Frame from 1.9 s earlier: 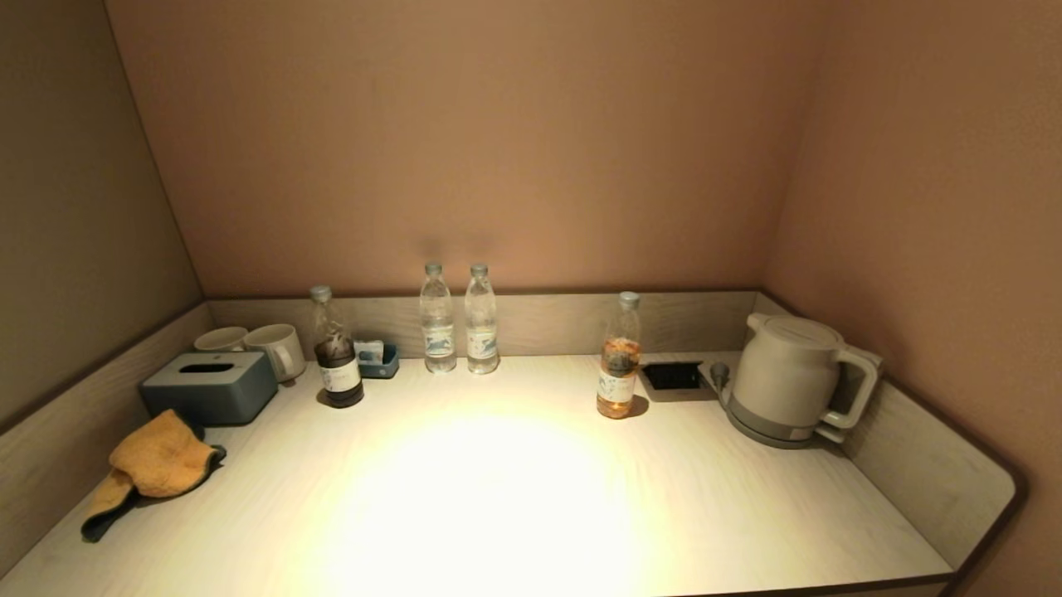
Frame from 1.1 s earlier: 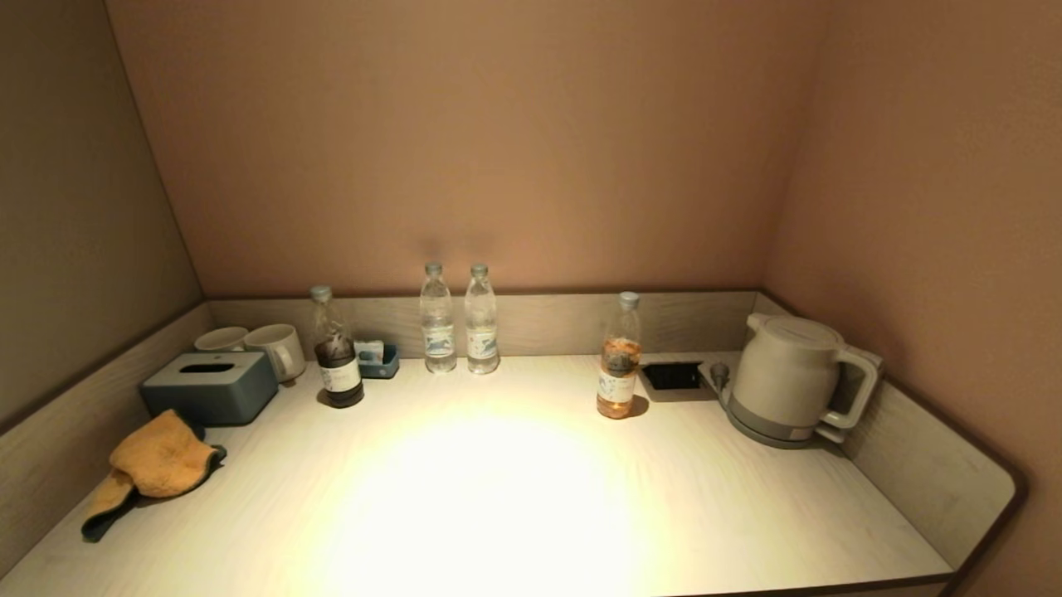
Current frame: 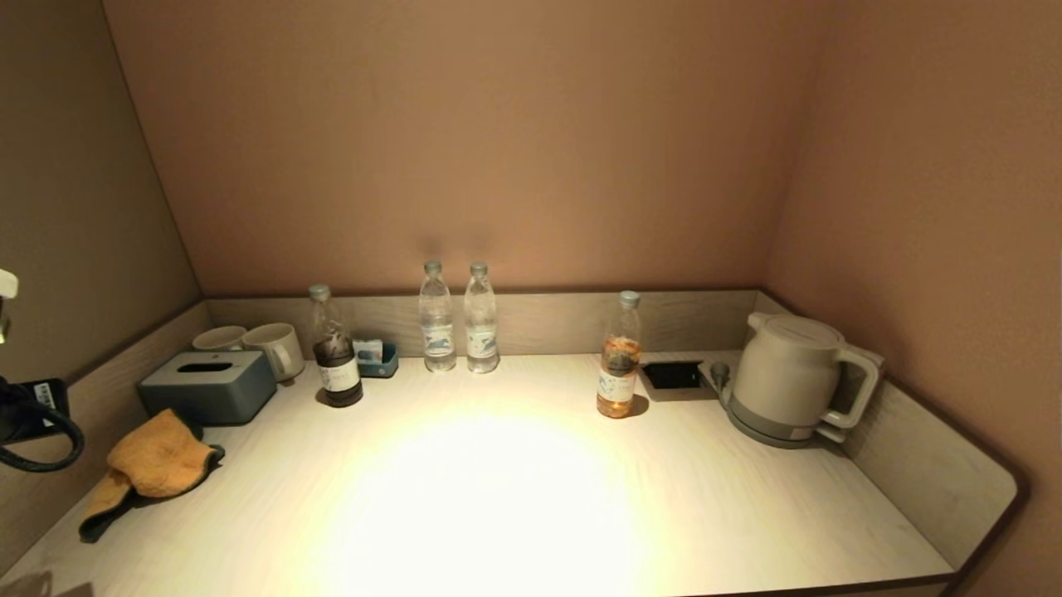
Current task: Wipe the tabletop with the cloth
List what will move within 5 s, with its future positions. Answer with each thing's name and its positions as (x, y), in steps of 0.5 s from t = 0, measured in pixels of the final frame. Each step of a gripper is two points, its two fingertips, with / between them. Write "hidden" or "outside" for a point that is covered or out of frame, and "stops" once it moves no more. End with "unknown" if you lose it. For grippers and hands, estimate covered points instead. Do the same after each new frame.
robot's left gripper: (35, 409)/(38, 409) (115, 436)/(118, 435) (143, 431)/(146, 431) (134, 429)/(137, 428) (136, 431)/(138, 430) (128, 434)/(142, 429) (103, 438)/(160, 417) (110, 455)/(181, 429) (117, 471)/(192, 444) (126, 471)/(190, 449) (159, 464)/(163, 463)

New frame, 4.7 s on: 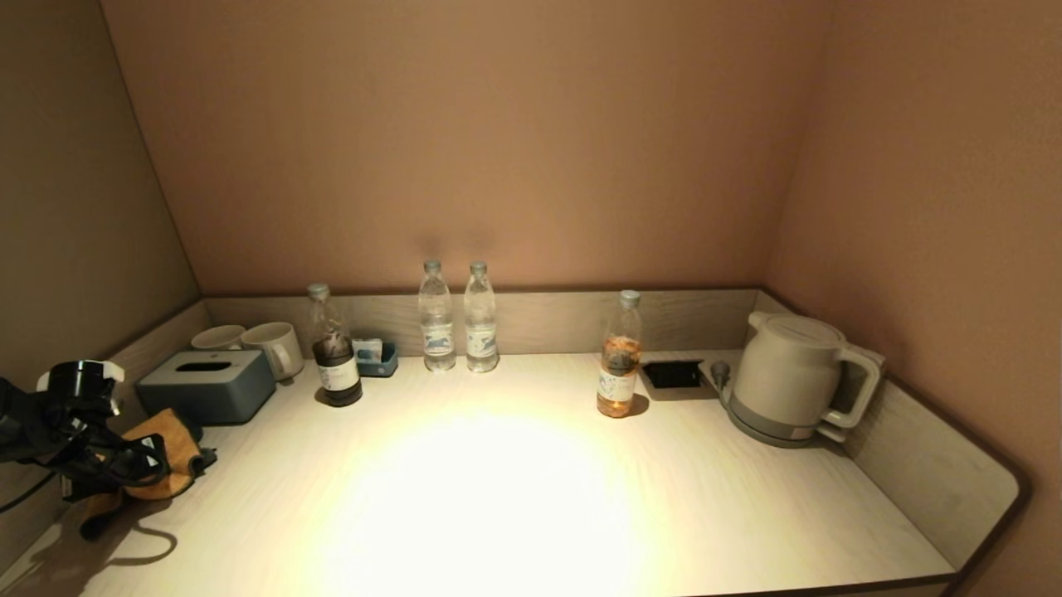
orange and gray cloth: (151, 464) (144, 459) (131, 438) (232, 374) (350, 364) (427, 400) (460, 437) (466, 456) (467, 468) (496, 473) (526, 464)
robot's left gripper: (135, 469)/(182, 452) (157, 464)/(162, 462) (144, 431)/(150, 430) (232, 341)/(237, 340) (366, 363)/(371, 363) (419, 397)/(423, 398) (457, 426)/(461, 426) (451, 459)/(455, 460) (451, 480)/(455, 482) (484, 491)/(487, 493) (528, 455)/(532, 457)

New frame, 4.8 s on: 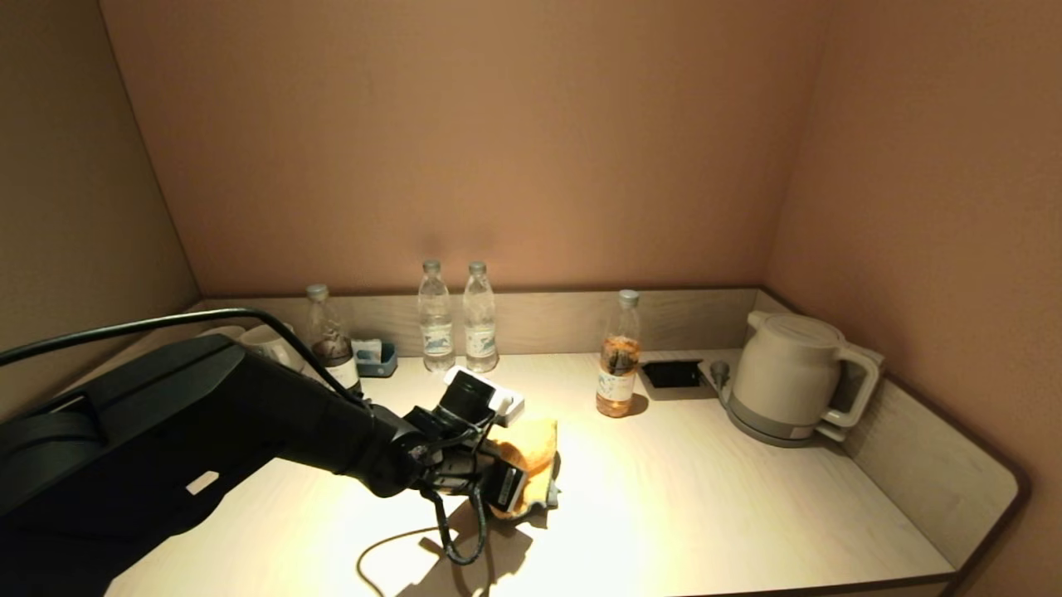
orange and gray cloth: (523, 468) (532, 460) (531, 453) (470, 457) (408, 462) (385, 478) (443, 480) (542, 482) (546, 475) (490, 462) (392, 453)
robot's left gripper: (516, 465)/(519, 467) (533, 458)/(537, 460) (514, 463)/(517, 466) (462, 454)/(465, 456) (394, 479)/(397, 480) (364, 491)/(368, 493) (429, 487)/(433, 489) (521, 475)/(525, 478) (538, 491)/(542, 493) (468, 482)/(472, 484) (363, 463)/(367, 464)

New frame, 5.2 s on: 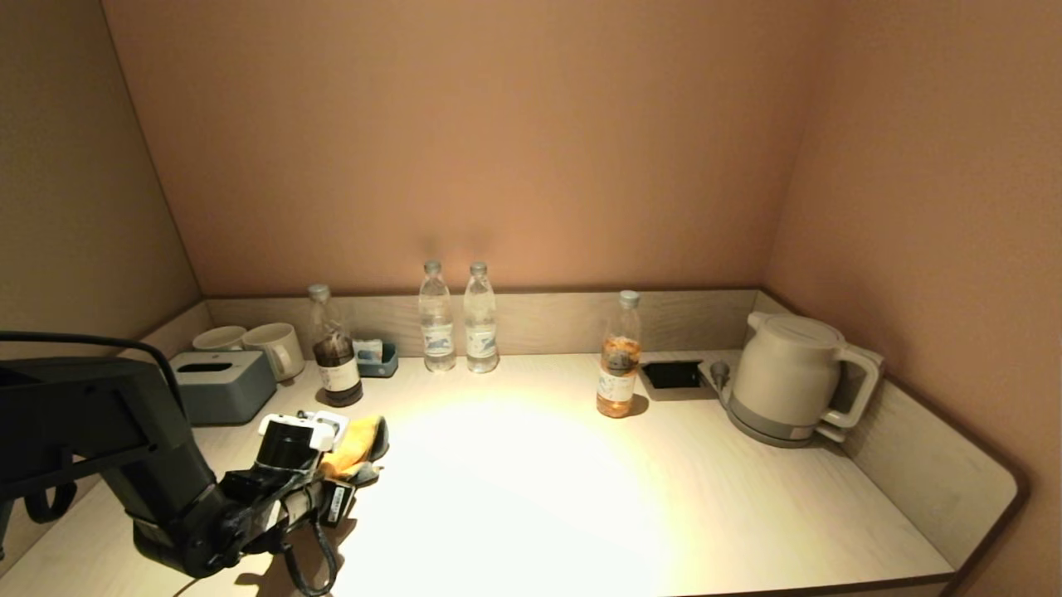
orange and gray cloth: (352, 453) (382, 473) (460, 484) (496, 492) (448, 478) (365, 454) (317, 423) (305, 368) (292, 374) (218, 408) (113, 414)
robot's left gripper: (332, 467)/(337, 468) (373, 480)/(377, 482) (448, 489)/(452, 492) (498, 485)/(502, 488) (418, 492)/(423, 493) (331, 465)/(335, 466) (293, 429)/(297, 429) (291, 350)/(296, 350) (299, 373)/(304, 373) (224, 395)/(229, 394) (105, 398)/(111, 396)

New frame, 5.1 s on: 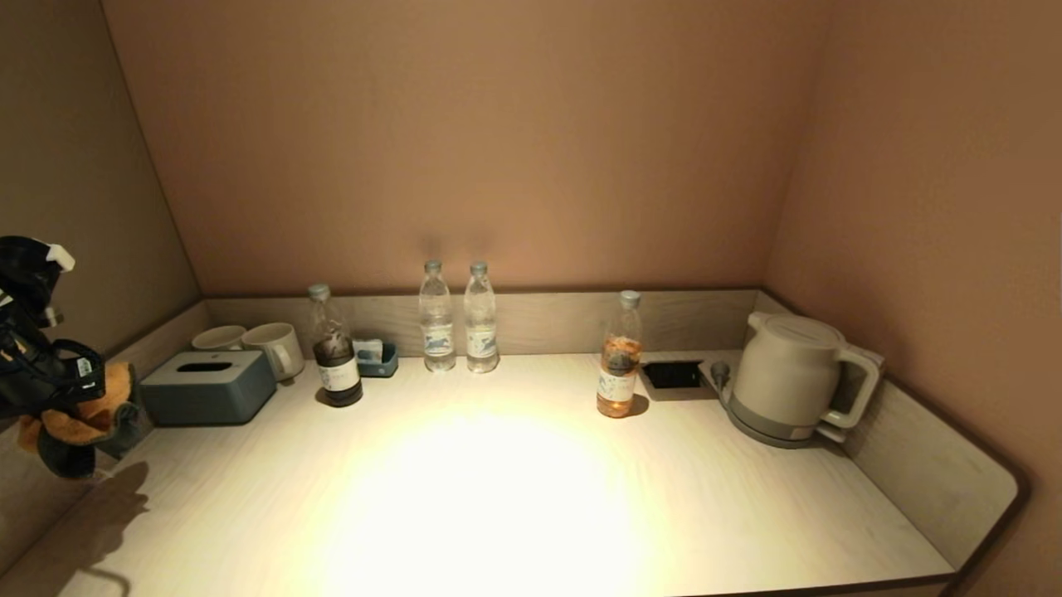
orange and gray cloth: (85, 416) (89, 440) (98, 457) (107, 472) (116, 486) stops
robot's left gripper: (92, 404)/(98, 402) (92, 427)/(98, 425) (104, 442)/(110, 441) (103, 450)/(125, 445) (74, 447)/(140, 429) (61, 376)/(117, 359) (42, 299)/(45, 298) outside outside outside outside

